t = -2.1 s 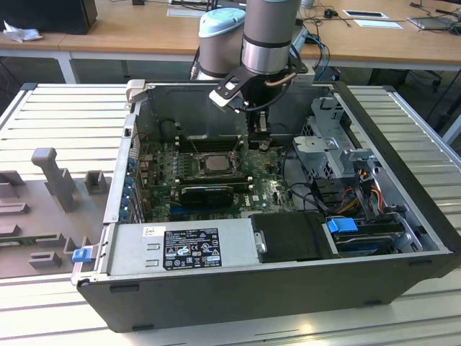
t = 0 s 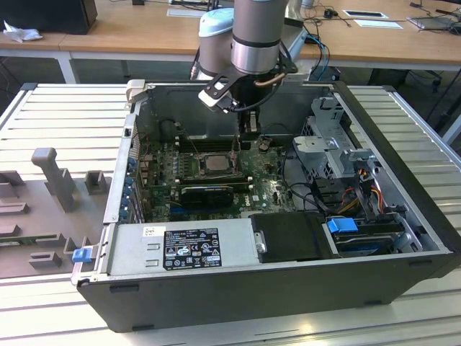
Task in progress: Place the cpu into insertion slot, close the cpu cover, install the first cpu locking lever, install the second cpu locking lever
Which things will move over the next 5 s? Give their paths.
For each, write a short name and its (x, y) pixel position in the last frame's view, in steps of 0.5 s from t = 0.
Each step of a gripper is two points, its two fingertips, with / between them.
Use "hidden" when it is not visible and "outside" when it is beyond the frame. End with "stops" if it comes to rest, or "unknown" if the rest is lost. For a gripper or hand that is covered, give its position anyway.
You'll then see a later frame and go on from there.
metal cpu cover: (235, 151) (229, 154) (219, 161) stops
gripper: (244, 150)/(244, 149) (242, 150)/(241, 149) (239, 150)/(239, 149) (235, 153)/(234, 151) (226, 156)/(226, 154) (218, 156)/(218, 154) (217, 156)/(217, 154) (217, 155)/(217, 153) (217, 152)/(217, 150) (217, 150)/(217, 148) (217, 148)/(217, 147)

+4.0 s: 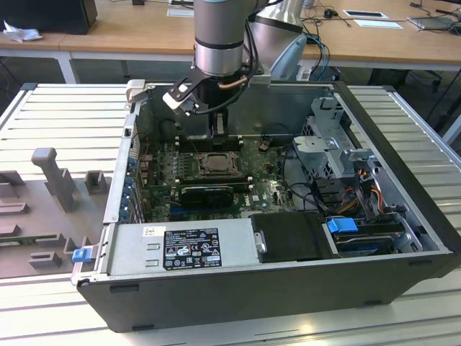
gripper: (217, 152)/(217, 150) (217, 150)/(217, 148) (217, 148)/(217, 147) (217, 148)/(217, 146) (217, 148)/(217, 146) (218, 146)/(217, 144) (218, 142)/(218, 140) stops

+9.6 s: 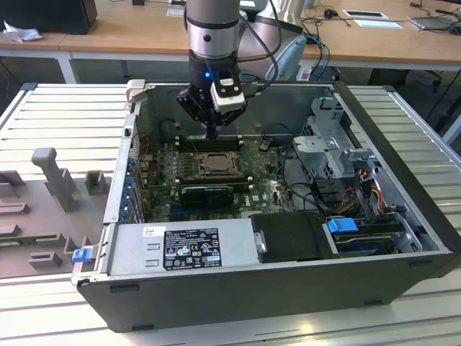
gripper: (214, 140)/(211, 139) (213, 139)/(211, 139) (213, 139)/(211, 139) (206, 139)/(206, 139) (193, 140)/(193, 140) (184, 142)/(184, 142) (181, 142)/(181, 142) (181, 138)/(181, 138) (184, 138)/(184, 138) (187, 138)/(187, 138) (189, 138)/(189, 138)

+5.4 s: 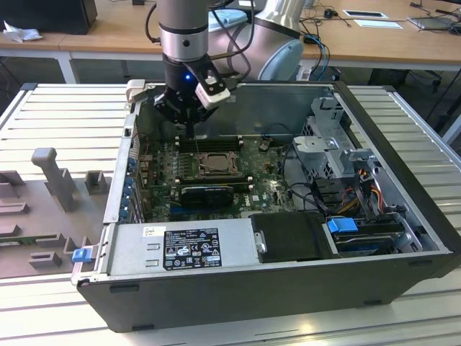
metal cpu locking lever: (197, 143) (198, 143) (200, 143) (203, 143) (209, 145) (213, 146) stops
gripper: (190, 138)/(190, 138) (192, 138)/(192, 138) (195, 138)/(195, 138) (197, 138)/(197, 138) (199, 138)/(199, 138) (200, 138)/(200, 138) (202, 138)/(202, 138) (203, 138)/(203, 138) (205, 138)/(205, 138) (209, 138)/(208, 138) (210, 138)/(210, 138)

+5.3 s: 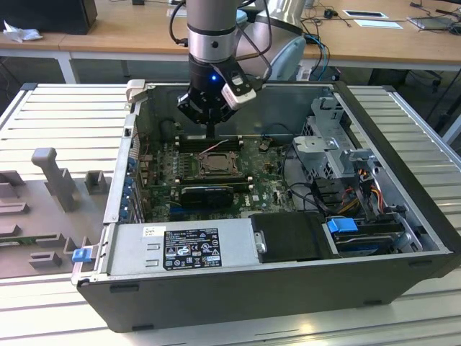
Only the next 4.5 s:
gripper: (211, 138)/(211, 138) (213, 139)/(213, 139) (214, 141)/(214, 141) (217, 141)/(217, 141) (219, 144)/(219, 144) (221, 146)/(221, 146) (223, 148)/(222, 148) (223, 150)/(223, 150) stops

